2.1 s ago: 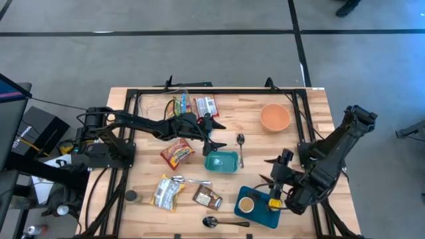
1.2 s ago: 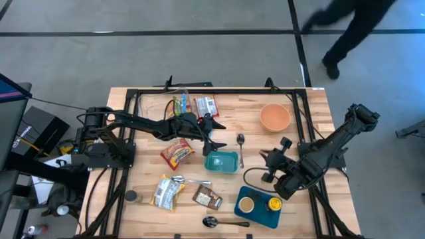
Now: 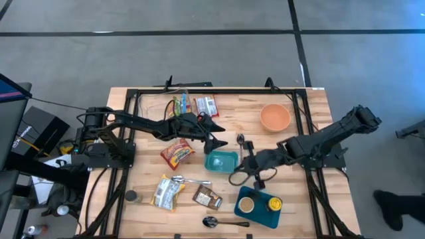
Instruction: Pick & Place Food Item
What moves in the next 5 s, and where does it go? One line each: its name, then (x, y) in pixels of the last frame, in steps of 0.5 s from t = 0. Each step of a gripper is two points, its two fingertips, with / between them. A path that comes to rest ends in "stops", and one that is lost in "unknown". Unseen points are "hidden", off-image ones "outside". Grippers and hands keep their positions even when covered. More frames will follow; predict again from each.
robot's left gripper: (225, 131)/(228, 144) (225, 131)/(228, 144) (224, 128)/(228, 140) (207, 123)/(214, 137) (194, 136)/(204, 149) (193, 157)/(199, 171) (174, 157)/(182, 165) (169, 159)/(175, 163) (171, 163)/(175, 167) stops
robot's right gripper: (235, 170)/(235, 170) (239, 161)/(239, 161) (244, 138)/(244, 138) (246, 137)/(246, 137) stops

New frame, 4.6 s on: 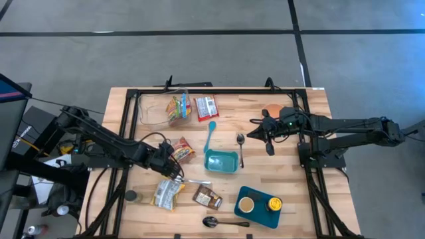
robot's left gripper: (172, 163)/(175, 165) (171, 163)/(175, 166) (184, 166)/(188, 171) (194, 173)/(195, 173) (188, 174)/(188, 174) (175, 167)/(175, 167) (175, 168)/(176, 169) (173, 161)/(180, 167) (174, 161)/(179, 167) (172, 163)/(178, 168) (171, 162)/(175, 165)

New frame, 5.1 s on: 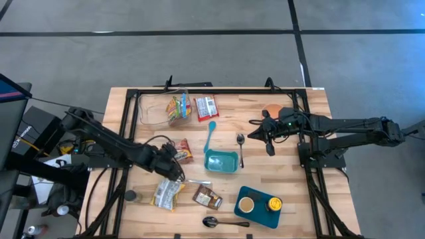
red snack bag: (178, 153) (178, 153) (178, 153) (177, 153) (177, 152) (177, 152) (177, 149) (177, 146) (179, 146) (180, 147) (176, 144)
robot's left gripper: (172, 162)/(175, 165) (167, 164)/(170, 166) (163, 167)/(166, 168) (169, 166)/(171, 168) (168, 163)/(173, 170) (167, 163)/(171, 169) (167, 159)/(169, 162) (166, 157)/(166, 157) (167, 157)/(167, 157) (173, 153)/(173, 153) (173, 143)/(173, 143)

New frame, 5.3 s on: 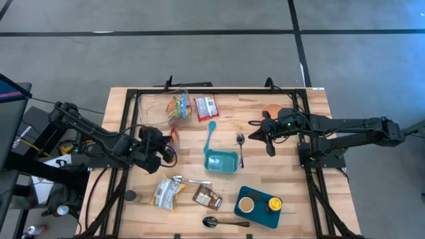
red snack bag: (173, 141) (170, 126) (161, 115) (156, 108) (155, 106) (153, 103) (154, 102) (155, 102) (158, 103) (161, 105) (162, 108)
robot's left gripper: (172, 136)/(172, 136) (165, 121)/(165, 121) (158, 107)/(158, 107) (151, 97)/(151, 97) (151, 96)/(151, 96) (152, 93)/(152, 93) (157, 92)/(157, 92) (155, 90)/(155, 90) (160, 93)/(160, 93) (167, 101)/(167, 101) (171, 105)/(171, 105)

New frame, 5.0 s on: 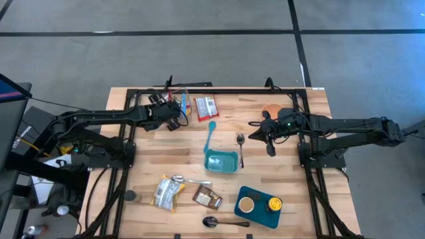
robot's left gripper: (171, 105)/(171, 105) (173, 108)/(173, 108) (173, 108)/(174, 110) (173, 108)/(175, 110) (173, 107)/(175, 110) (179, 109)/(180, 110) (190, 133)/(190, 133) (189, 158)/(189, 158) (187, 173)/(187, 173) (182, 180)/(182, 180) (183, 184)/(183, 184)

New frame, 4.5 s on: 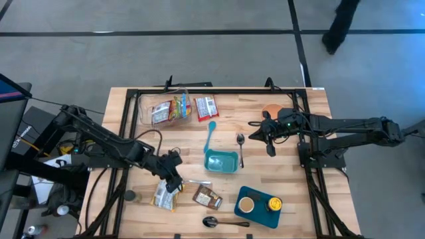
robot's left gripper: (182, 180)/(182, 180) (183, 184)/(183, 184) (184, 185)/(185, 185) (196, 186)/(196, 186) (200, 192)/(200, 192) (183, 191)/(183, 191) (180, 185)/(180, 185) (182, 183)/(182, 185) (184, 181)/(185, 188) (182, 183)/(182, 190) (181, 184)/(182, 189)

